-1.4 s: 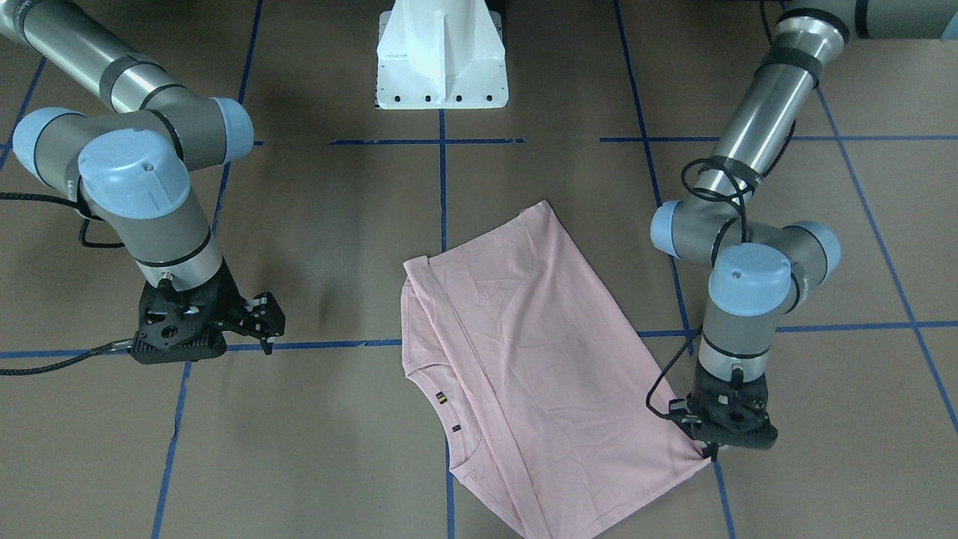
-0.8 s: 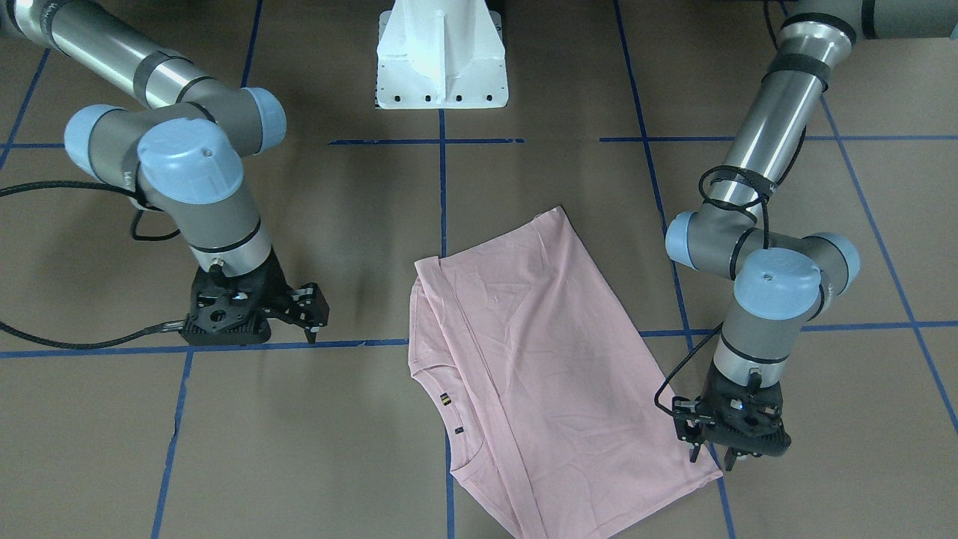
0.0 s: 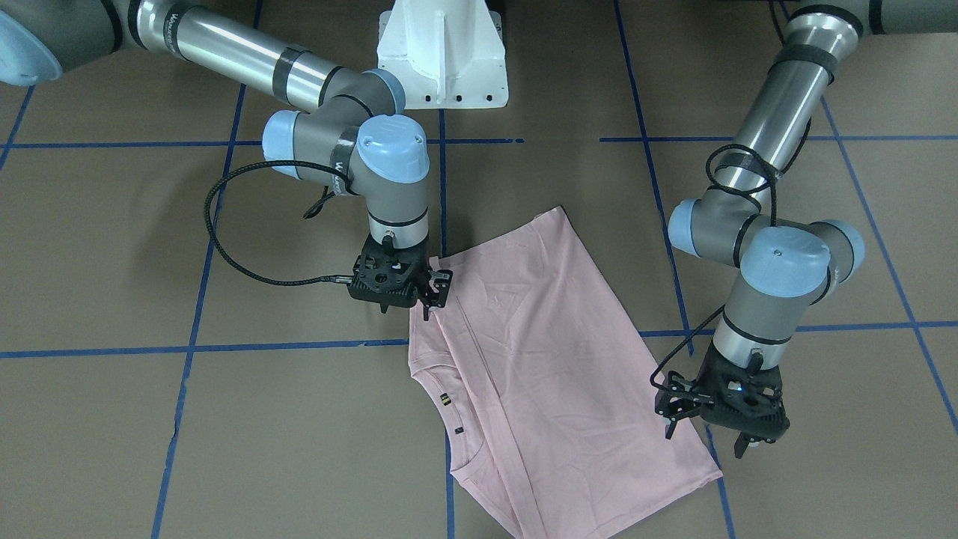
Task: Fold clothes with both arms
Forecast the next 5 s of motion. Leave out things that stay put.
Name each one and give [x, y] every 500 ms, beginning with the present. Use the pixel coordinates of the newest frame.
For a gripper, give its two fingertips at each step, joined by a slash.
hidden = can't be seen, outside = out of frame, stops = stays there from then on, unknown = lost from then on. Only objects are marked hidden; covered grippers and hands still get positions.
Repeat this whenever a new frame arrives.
pink t-shirt: [548, 382] [547, 381] [546, 380] [545, 379] [537, 375] [506, 342] [474, 306] [457, 287] stops
robot's left gripper: [734, 458]/[670, 440] [731, 457]/[667, 438] [731, 456]/[667, 438] [733, 454]/[669, 436] [732, 453]/[668, 435] [716, 447]/[652, 428] [667, 416]/[607, 396] [611, 309]/[559, 292] [567, 194]/[519, 183] [547, 170]/[520, 167] [538, 159]/[519, 157]
robot's right gripper: [424, 317]/[384, 310] [431, 307]/[400, 301] [433, 300]/[406, 295] [425, 298]/[415, 296] [418, 291]/[416, 291] [382, 228]/[380, 228] [382, 179]/[380, 179] stops

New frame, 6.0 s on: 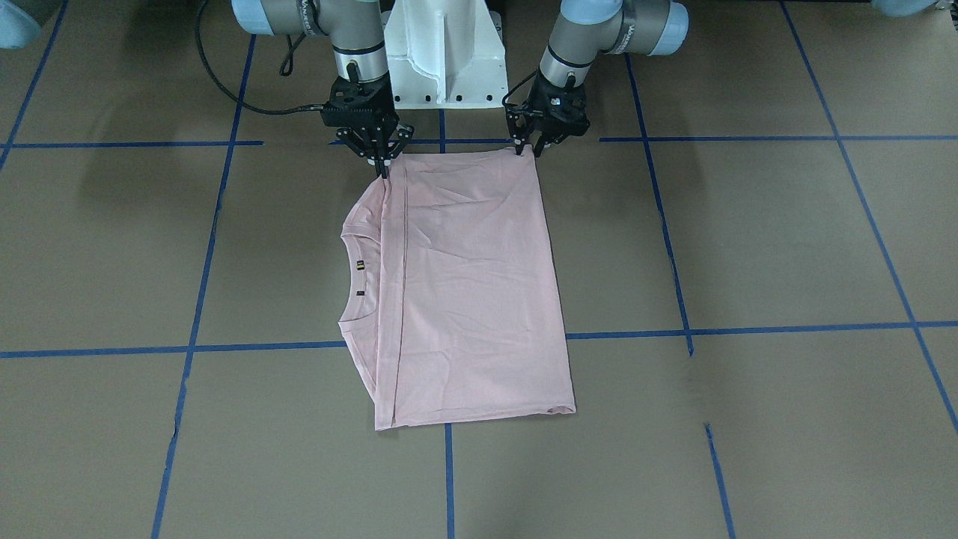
pink t-shirt: [457, 287] [455, 282] [453, 278] [451, 261] [447, 213] [447, 201] [452, 249] stops
robot's left gripper: [532, 158]/[516, 156] [531, 158]/[516, 156] [521, 153]/[520, 153] [515, 105]/[515, 105] [516, 40]/[516, 40] [527, 123]/[526, 122] [543, 217]/[542, 217] [610, 330]/[576, 323] [652, 336]/[589, 318] [733, 313]/[665, 288] outside/[888, 262]
robot's right gripper: [384, 176]/[383, 176] [384, 176]/[382, 176] [383, 176]/[382, 176] [374, 142]/[372, 142] [362, 91]/[361, 91] [362, 133]/[360, 133] [364, 207]/[362, 207] [377, 328]/[340, 322] [341, 363]/[277, 359] [209, 348]/[136, 355] outside

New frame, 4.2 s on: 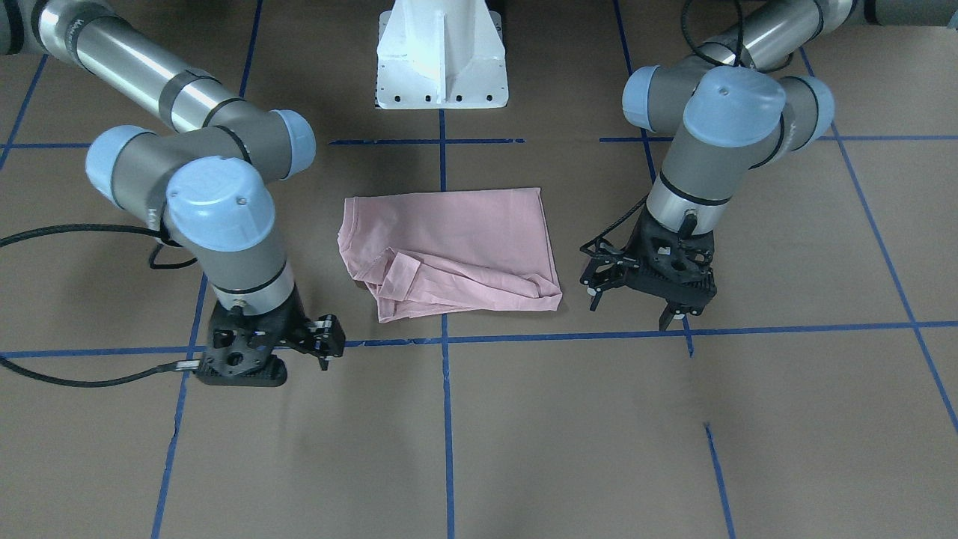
robot's left gripper: [669, 324]/[605, 304] [817, 308]/[742, 280] outside outside outside outside outside outside outside outside outside
robot's right gripper: [304, 363]/[238, 362] [112, 327]/[31, 340] outside outside outside outside stops

